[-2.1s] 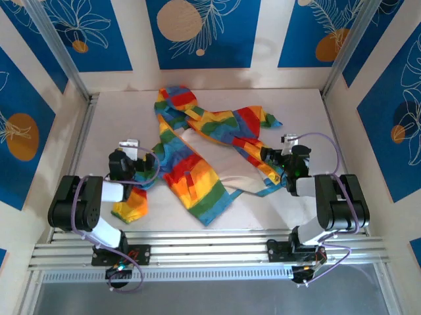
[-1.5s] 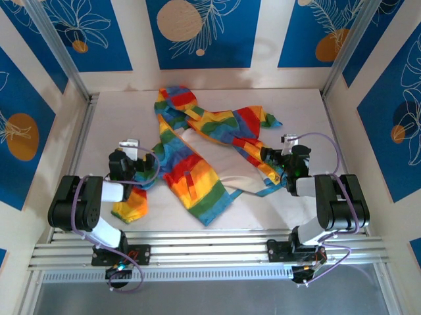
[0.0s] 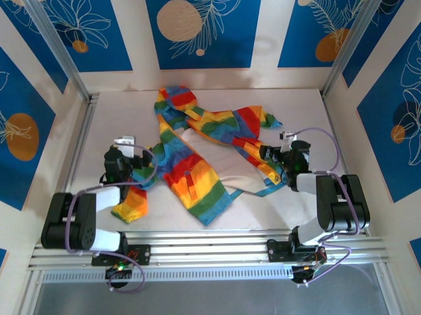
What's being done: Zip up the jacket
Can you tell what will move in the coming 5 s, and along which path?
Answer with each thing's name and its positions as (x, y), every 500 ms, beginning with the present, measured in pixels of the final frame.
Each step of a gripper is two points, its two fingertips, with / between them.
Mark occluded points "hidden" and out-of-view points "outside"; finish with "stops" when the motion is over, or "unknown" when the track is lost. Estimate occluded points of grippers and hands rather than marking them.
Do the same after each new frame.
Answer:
rainbow striped jacket: (200, 157) (200, 157) (196, 156) (193, 155) stops
robot's left gripper: (124, 145)/(146, 147) (154, 147)/(164, 148) (189, 172)/(198, 170) (162, 154)/(171, 150) (178, 167)/(191, 169) (180, 190)/(195, 192) (188, 183)/(188, 183) (185, 194)/(185, 194) (178, 190)/(178, 190) (169, 199)/(169, 199) (170, 203)/(170, 203)
robot's right gripper: (265, 145)/(285, 144) (259, 130)/(269, 132) (224, 172)/(229, 173) (201, 173)/(205, 174) (215, 170)/(220, 171) (226, 183)/(229, 184) (222, 187)/(224, 188) (222, 188)/(224, 189) (199, 182)/(204, 184) (186, 174)/(192, 176) (175, 172)/(182, 174)

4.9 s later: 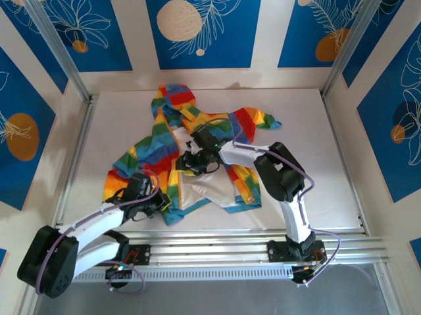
robot's left gripper: (169, 202)/(169, 202) (174, 199)/(174, 199) (175, 189)/(181, 186) (177, 189)/(183, 187) (196, 187)/(203, 186) (207, 191)/(215, 191) (205, 190)/(213, 190) (203, 188)/(211, 188) (203, 190)/(211, 189) (202, 191)/(210, 191) (198, 192)/(206, 192)
robot's right gripper: (177, 170)/(184, 173) (176, 171)/(178, 172) (186, 165)/(186, 165) (198, 166)/(202, 166) (231, 163)/(238, 165) (247, 184)/(254, 185) (247, 187)/(249, 187) (247, 180)/(250, 179) (245, 191)/(251, 189) (251, 190)/(251, 189) (248, 181)/(248, 181)

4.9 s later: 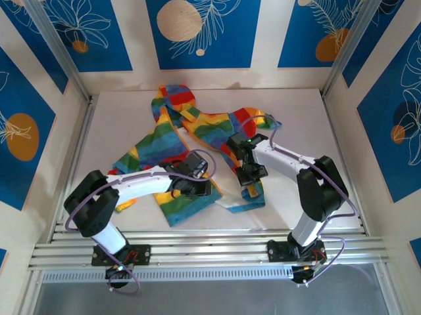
robot's left gripper: (199, 192)/(207, 191) (192, 193)/(200, 192) (193, 198)/(204, 196) (192, 206)/(204, 202) (171, 210)/(183, 206) (181, 202)/(191, 199) (185, 209)/(194, 206) (187, 210)/(195, 208) (187, 210)/(195, 207) (184, 204)/(193, 201) (182, 207)/(189, 202)
robot's right gripper: (252, 183)/(252, 183) (223, 188)/(226, 187) (221, 187)/(225, 186) (234, 193)/(238, 193) (236, 193)/(239, 193) (215, 189)/(218, 189) (204, 201)/(209, 201) (202, 203)/(210, 203) (202, 200)/(204, 200) (200, 197)/(203, 197) (192, 199)/(200, 200)

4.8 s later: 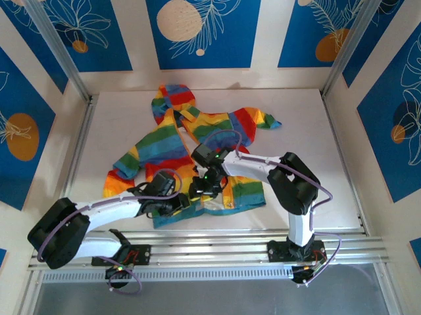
robot's left gripper: (180, 209)/(188, 205) (181, 206)/(188, 202) (179, 207)/(186, 203) (173, 204)/(182, 199) (185, 185)/(192, 181) (194, 178)/(198, 174) (194, 183)/(196, 180) (197, 181)/(197, 181) (192, 188)/(192, 188) (192, 191)/(192, 191) (195, 191)/(195, 191)
robot's right gripper: (194, 199)/(202, 199) (191, 198)/(199, 199) (189, 190)/(194, 191) (192, 191)/(192, 191) (194, 179)/(194, 179) (200, 174)/(200, 174) (199, 174)/(199, 174) (198, 174)/(200, 175) (229, 186)/(234, 187) (235, 200)/(241, 202) (231, 197)/(231, 197)

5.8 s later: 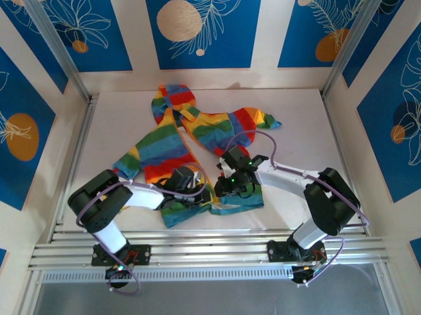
robot's left gripper: (212, 200)/(212, 200) (213, 198)/(213, 198) (204, 179)/(204, 179) (206, 177)/(206, 177) (209, 175)/(209, 175) (203, 174)/(203, 174) (202, 163)/(202, 163) (200, 160)/(200, 160) (203, 161)/(203, 161) stops
robot's right gripper: (218, 194)/(222, 194) (223, 197)/(223, 197) (221, 176)/(221, 176) (219, 173)/(219, 173) (220, 171)/(220, 171) (218, 168)/(218, 168) (214, 164)/(214, 164) stops

